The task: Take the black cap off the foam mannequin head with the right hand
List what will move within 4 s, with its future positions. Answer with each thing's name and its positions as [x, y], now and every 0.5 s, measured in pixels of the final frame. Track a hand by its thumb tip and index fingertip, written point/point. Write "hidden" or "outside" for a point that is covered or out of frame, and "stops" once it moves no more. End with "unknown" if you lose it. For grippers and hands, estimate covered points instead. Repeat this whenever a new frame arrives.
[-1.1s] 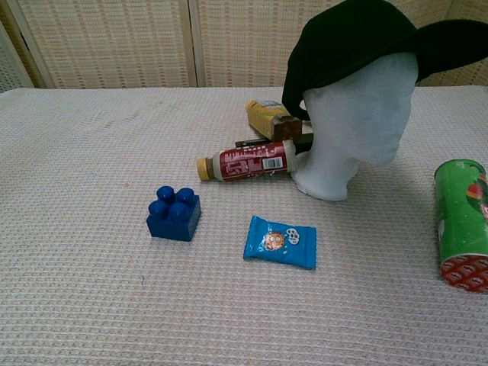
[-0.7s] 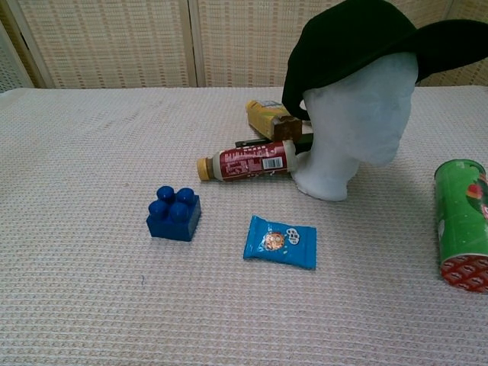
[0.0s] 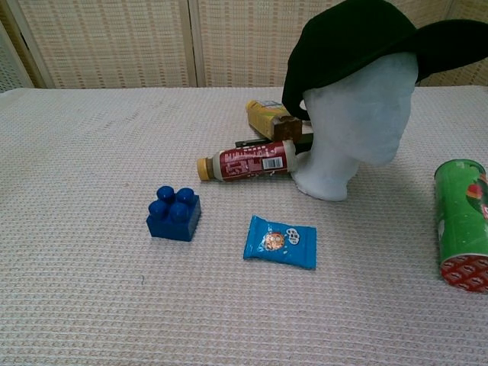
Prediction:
black baseball cap: [374, 47] [374, 47] [373, 48] [374, 46] [380, 39] [404, 30] [450, 54] [447, 108] [435, 128]
right robot hand: outside outside [475, 67]/[440, 14] [450, 56]/[404, 23] [438, 43]/[400, 11] outside outside [477, 94]/[443, 54] [469, 139]/[413, 85]

